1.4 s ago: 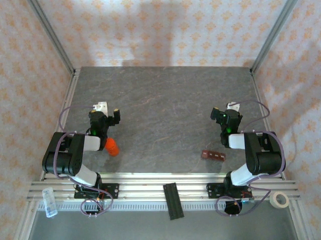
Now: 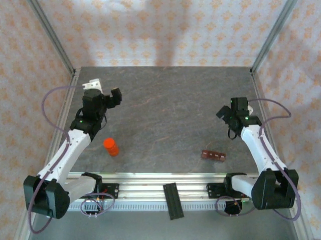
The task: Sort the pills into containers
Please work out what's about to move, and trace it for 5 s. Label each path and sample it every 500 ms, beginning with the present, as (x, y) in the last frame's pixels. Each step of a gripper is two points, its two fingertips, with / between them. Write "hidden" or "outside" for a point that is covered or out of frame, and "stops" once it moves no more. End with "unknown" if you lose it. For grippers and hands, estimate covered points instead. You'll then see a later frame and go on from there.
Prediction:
brown pill organizer: (213, 155) (213, 155) (213, 155) (213, 155) (200, 156) (188, 157) (187, 157) (187, 153) (187, 149) (188, 144) (187, 141)
robot's left gripper: (96, 94)/(115, 89) (126, 103)/(145, 103) (144, 110)/(163, 114) (145, 110)/(164, 113) (146, 109)/(164, 113) (146, 109)/(164, 113) (144, 109)/(163, 112) (141, 104)/(160, 108) (137, 103)/(156, 105) stops
robot's right gripper: (223, 114)/(237, 127) (224, 129)/(238, 143) (224, 135)/(238, 150) (218, 141)/(230, 155) (206, 140)/(218, 154) (184, 138)/(198, 150) (184, 140)/(198, 150) (173, 157)/(190, 163) (167, 155)/(184, 161) (165, 142)/(182, 148) (168, 126)/(184, 133)

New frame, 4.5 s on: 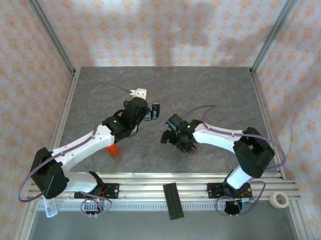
brown pill organizer: (188, 144) (187, 141) (186, 140) (186, 141) (185, 141) (185, 141) (185, 141) (185, 141) (184, 133) (174, 123) (170, 120)
robot's left gripper: (136, 102)/(155, 104) (135, 102)/(154, 105) (135, 103)/(154, 105) (135, 104)/(155, 106) (136, 104)/(155, 106) (136, 105)/(156, 107) (137, 106)/(156, 108) (138, 106)/(157, 108) (133, 107)/(151, 105) (135, 107)/(151, 102) (152, 107)/(163, 101)
robot's right gripper: (165, 142)/(182, 148) (168, 126)/(184, 133) (184, 132)/(201, 134) (181, 137)/(198, 139) (174, 144)/(189, 145) (178, 143)/(191, 144) (179, 145)/(191, 145) (182, 145)/(190, 146) (182, 140)/(188, 140) (172, 125)/(177, 124) (168, 124)/(173, 122)

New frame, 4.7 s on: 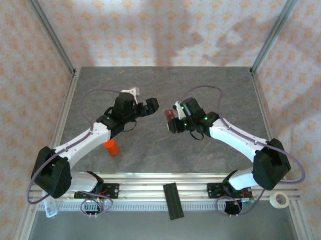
brown pill organizer: (171, 121) (169, 119) (168, 119) (168, 119) (169, 119) (169, 119) (169, 119) (169, 122) (169, 128) (169, 133) (170, 135)
robot's left gripper: (142, 106)/(156, 102) (155, 110)/(164, 103) (158, 110)/(166, 103) (161, 110)/(169, 103) (163, 110)/(171, 102) (164, 109)/(173, 102) (165, 109)/(173, 101) (168, 105)/(175, 97) (146, 104)/(156, 96) (141, 110)/(153, 103) (142, 111)/(154, 104)
robot's right gripper: (170, 126)/(175, 124) (167, 123)/(172, 122) (166, 123)/(171, 122) (166, 123)/(171, 122) (166, 123)/(171, 122) (166, 123)/(171, 122) (166, 123)/(171, 122) (166, 124)/(171, 123) (169, 129)/(174, 128) (170, 139)/(175, 137) (166, 142)/(176, 137)

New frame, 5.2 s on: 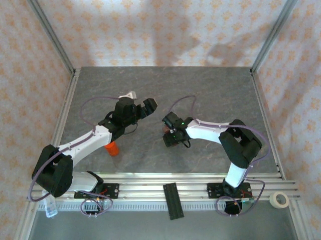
brown pill organizer: (170, 135) (176, 132) stops
robot's left gripper: (142, 110)/(155, 103) (143, 110)/(156, 102) (143, 111)/(156, 104) (146, 113)/(163, 114) (147, 118)/(163, 125) (148, 120)/(164, 128) (152, 123)/(167, 132) (154, 126)/(169, 135) (155, 122)/(169, 131) (153, 113)/(168, 121) (153, 113)/(168, 120)
robot's right gripper: (169, 142)/(180, 137) (179, 139)/(192, 137) (187, 137)/(200, 136) (189, 127)/(203, 130) (185, 129)/(198, 132) (182, 131)/(195, 134) stops

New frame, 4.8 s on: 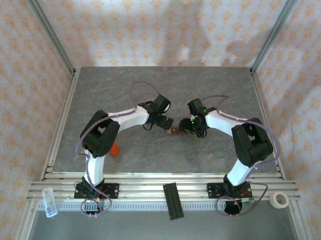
orange pill bottle: (111, 147) (111, 147) (111, 147) (111, 147) (111, 147) (118, 141) (135, 124) (152, 110) (170, 103) (174, 102) (169, 107)
robot's left gripper: (153, 115)/(167, 123) (149, 102)/(166, 107) (116, 96)/(133, 93) (93, 105)/(106, 94) (85, 106)/(96, 94) (85, 105)/(96, 93) (87, 106)/(98, 94) (107, 105)/(121, 98) (140, 105)/(154, 109) (157, 110)/(169, 121) (160, 106)/(170, 118)
robot's right gripper: (182, 130)/(194, 133) (179, 120)/(192, 123) (158, 115)/(171, 115) (118, 135)/(132, 127) (103, 148)/(115, 136) (108, 148)/(115, 141) (123, 138)/(130, 133) (154, 104)/(162, 103) (175, 93)/(183, 94) (175, 98)/(183, 99) (169, 103)/(176, 105)

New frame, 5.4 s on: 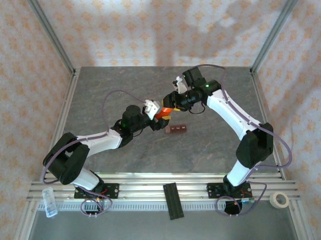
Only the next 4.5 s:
orange pill bottle: (165, 110) (165, 111) (164, 109) (164, 106) (164, 106) (164, 105) stops
robot's left gripper: (162, 107)/(170, 116) (164, 109)/(169, 116) (161, 106)/(167, 112) (160, 107)/(166, 113) (160, 107)/(167, 113) (161, 106)/(167, 112) (163, 105)/(168, 111) (157, 104)/(164, 110) stops
robot's right gripper: (164, 106)/(170, 108) (164, 108)/(170, 109) (175, 96)/(185, 101) (173, 90)/(183, 99) (165, 94)/(174, 101) (164, 97)/(170, 101) (161, 91)/(169, 96) (170, 87)/(180, 97) (163, 92)/(171, 100) (163, 94)/(169, 99)

